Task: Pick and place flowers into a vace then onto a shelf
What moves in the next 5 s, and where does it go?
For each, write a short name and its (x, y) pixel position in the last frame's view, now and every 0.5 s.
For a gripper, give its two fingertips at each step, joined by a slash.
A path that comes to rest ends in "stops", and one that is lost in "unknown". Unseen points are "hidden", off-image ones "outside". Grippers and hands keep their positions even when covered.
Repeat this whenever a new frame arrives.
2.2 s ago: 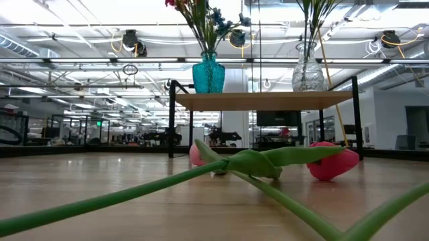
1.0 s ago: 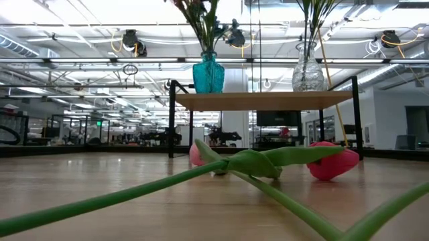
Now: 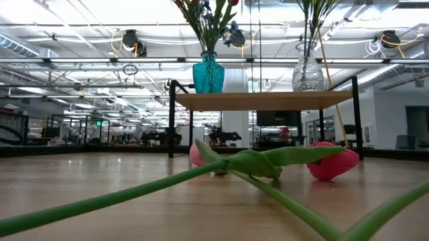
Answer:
red tulip: (225, 167) (225, 167) (224, 167) (228, 144) (241, 43) (216, 18) (229, 27) (200, 27) hidden hidden hidden
left gripper: outside outside outside outside outside (253, 14)/(245, 5) (281, 44)/(284, 17) (263, 28)/(261, 10) outside outside outside
right gripper: outside outside (309, 122)/(339, 117) (324, 140)/(346, 154) (316, 44)/(329, 56) (310, 28)/(317, 38) (309, 28)/(318, 37) (307, 42)/(332, 43) outside outside outside

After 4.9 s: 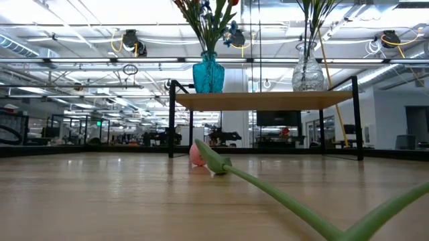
red tulip: hidden hidden hidden (307, 12) (302, 20) (303, 23) (307, 23) stops

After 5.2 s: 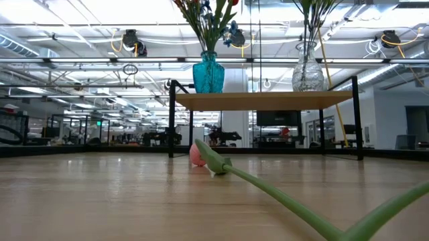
red tulip: (307, 23) (307, 23) (305, 25) (303, 26) (299, 28) (298, 28) (297, 28) (297, 28) (298, 28) stops

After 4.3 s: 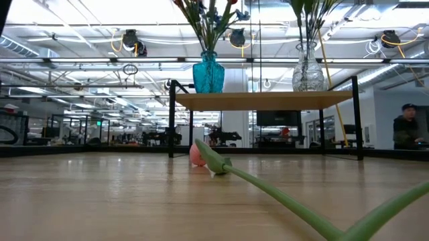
pink tulip: (249, 179) (249, 179) (249, 179) (249, 179) (249, 179) (249, 179) (249, 179) (249, 179) (240, 176) (227, 151) (214, 117)
yellow tulip: (395, 208) (395, 208) (395, 208) (395, 208) (395, 208) (395, 208) (395, 208) (395, 208) (372, 199) (375, 203) (399, 213)
left gripper: outside outside outside outside outside outside (174, 78)/(187, 64) (186, 114)/(198, 104) (187, 143)/(196, 133) (191, 121)/(198, 113) (197, 62)/(203, 58)

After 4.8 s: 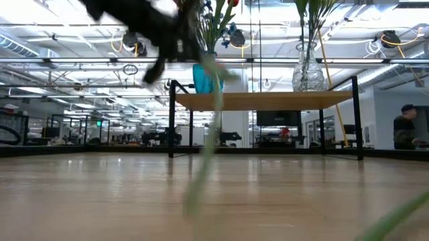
pink tulip: (214, 117) hidden hidden hidden hidden hidden hidden hidden (200, 23) (202, 25) (204, 28)
yellow tulip: (399, 216) (400, 209) (400, 203) (401, 198) stops

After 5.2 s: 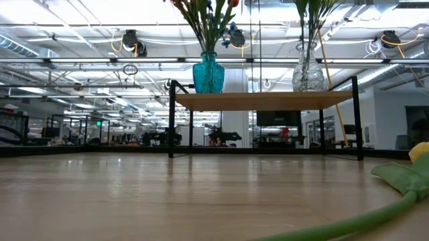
yellow tulip: (401, 198) (401, 198) (404, 193) (392, 150) (350, 65) (327, 15) (325, 6) (325, 5) (337, 24) hidden (316, 9)
right gripper: outside outside (388, 143)/(428, 142) (378, 130)/(413, 132) (351, 63)/(374, 69) (330, 20)/(346, 24) (323, 10)/(338, 11) (320, 9)/(337, 9) (353, 48)/(371, 44) (358, 72)/(378, 64) (351, 77)/(371, 67)

